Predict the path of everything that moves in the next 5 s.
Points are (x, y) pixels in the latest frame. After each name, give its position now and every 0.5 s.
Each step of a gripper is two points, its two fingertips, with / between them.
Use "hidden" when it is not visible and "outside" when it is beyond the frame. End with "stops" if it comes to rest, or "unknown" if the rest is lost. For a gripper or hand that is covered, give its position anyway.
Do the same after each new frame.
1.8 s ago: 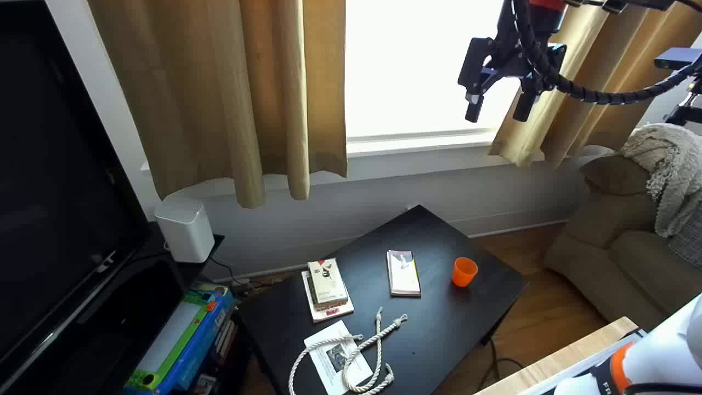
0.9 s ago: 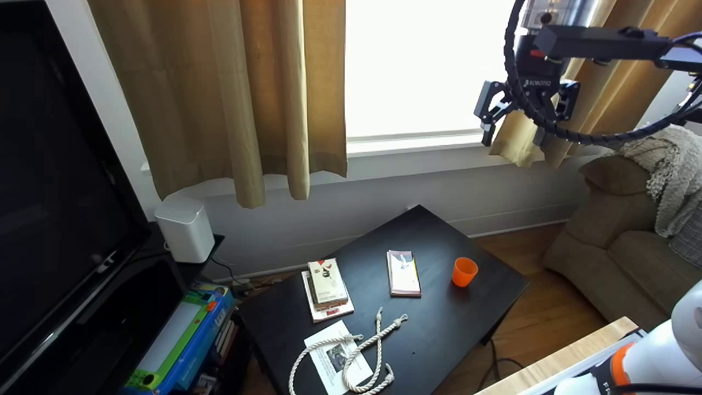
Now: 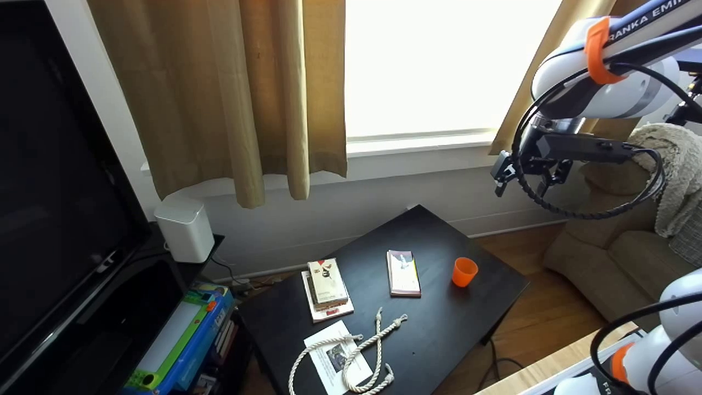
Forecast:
gripper: (537, 196)/(500, 195) (535, 195)/(499, 194) (529, 200)/(493, 196) (518, 223)/(485, 217) (514, 229)/(482, 223) (514, 228)/(482, 223) (510, 235)/(480, 231) (507, 249)/(480, 245) (509, 261)/(482, 256) (503, 266)/(477, 262) (493, 270)/(468, 266)

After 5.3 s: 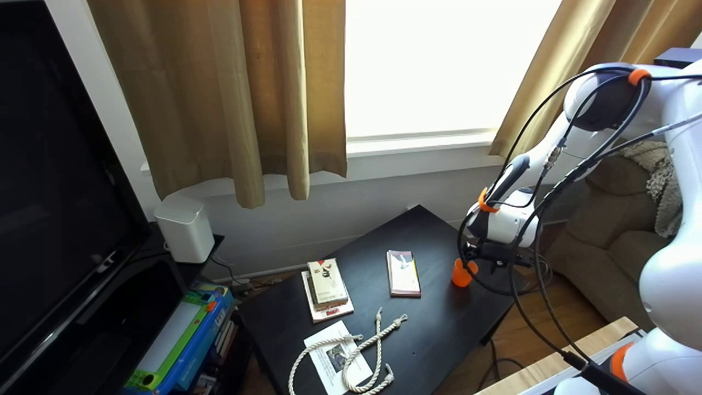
orange plastic cup: (464, 272) (464, 272) (461, 268) (452, 249) (429, 235) (420, 230) (413, 229) (398, 225) (387, 236) (379, 245) (378, 250)
gripper: (490, 272)/(465, 267) (479, 273)/(466, 271) (471, 269)/(470, 269) (465, 252)/(464, 252) (437, 232)/(436, 232) (432, 230)/(431, 230) (426, 226)/(425, 226) (407, 224)/(406, 224) (396, 234)/(395, 234) (388, 243)/(387, 244) (387, 252)/(386, 253)

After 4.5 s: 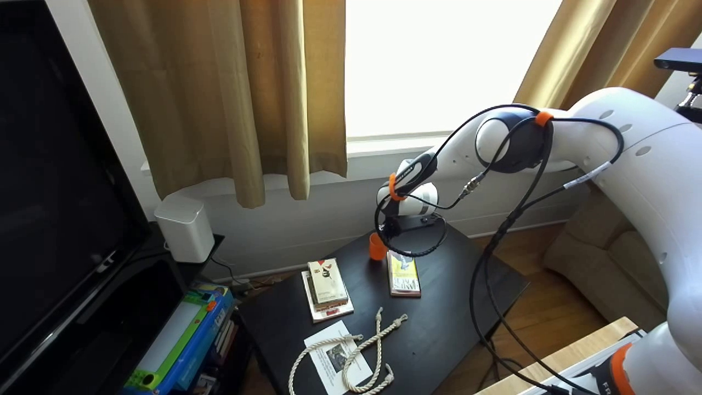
gripper: (388, 244)/(387, 244) (387, 253)/(386, 253) (390, 252)/(382, 254) (394, 235)/(377, 241) (381, 212)/(363, 220) (361, 224)/(346, 231) (361, 224)/(346, 231) (356, 226)/(342, 233) (348, 242)/(336, 248) (347, 249)/(336, 257) (343, 253)/(332, 264)

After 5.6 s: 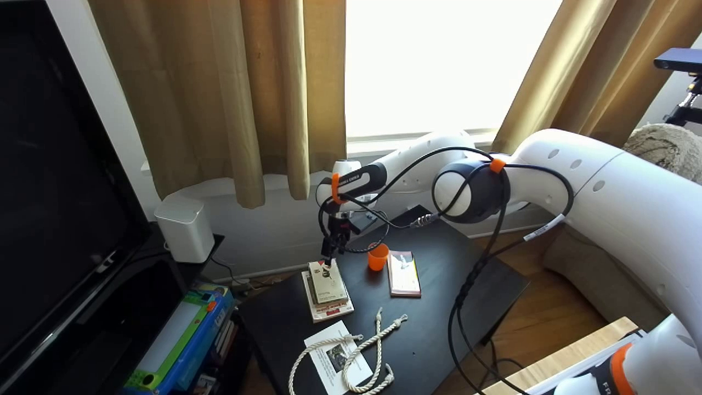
cream paperback book: (327, 283) (327, 283) (327, 283) (329, 284) (331, 286) (333, 287) (335, 288) (335, 291) (335, 295) stops
gripper: (342, 254)/(330, 265) (333, 262)/(318, 274) (331, 273)/(322, 279) (329, 276)/(329, 276) (334, 278)/(334, 278) (341, 279)/(341, 280) (343, 280)/(343, 280) (343, 283)/(343, 283) (342, 291)/(342, 291) (344, 289)/(339, 293) (352, 281)/(337, 292)

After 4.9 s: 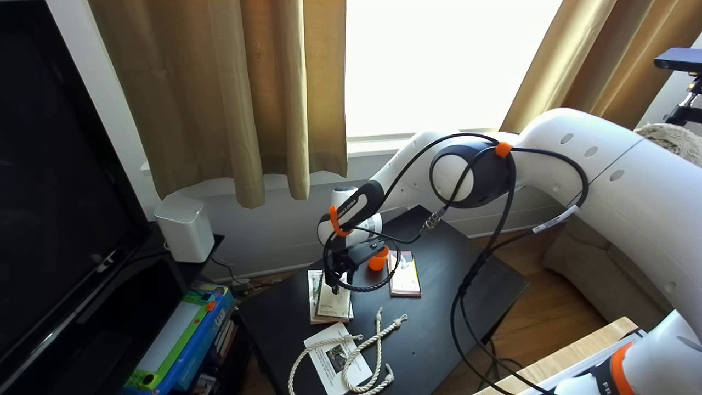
gripper: (350, 283)/(337, 293) (356, 280)/(339, 292) (358, 279)/(340, 290) (356, 282)/(338, 288) (351, 278)/(333, 281) (345, 279)/(338, 280) (343, 282)/(343, 282) (352, 292)/(344, 291) (358, 300)/(339, 300) (355, 313)/(336, 312) (356, 319)/(338, 314)

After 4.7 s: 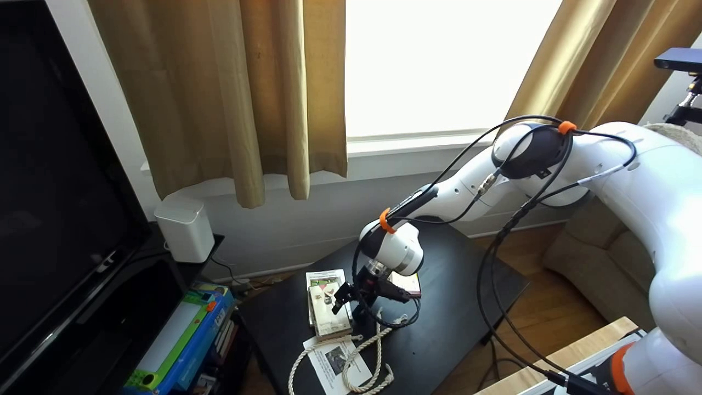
cream paperback book: (329, 309) (329, 309) (329, 310) (328, 311) (328, 311) (328, 311) (328, 311) (328, 309) (327, 303) (325, 295) (323, 286)
gripper: (355, 316)/(337, 314) (356, 322)/(338, 316) (356, 323)/(339, 315) (354, 323)/(340, 314) (353, 329)/(340, 318) (350, 329)/(339, 319) (350, 334)/(344, 330) (349, 335)/(346, 333) (349, 329)/(346, 328) (345, 317)/(342, 315) (344, 307)/(341, 306)

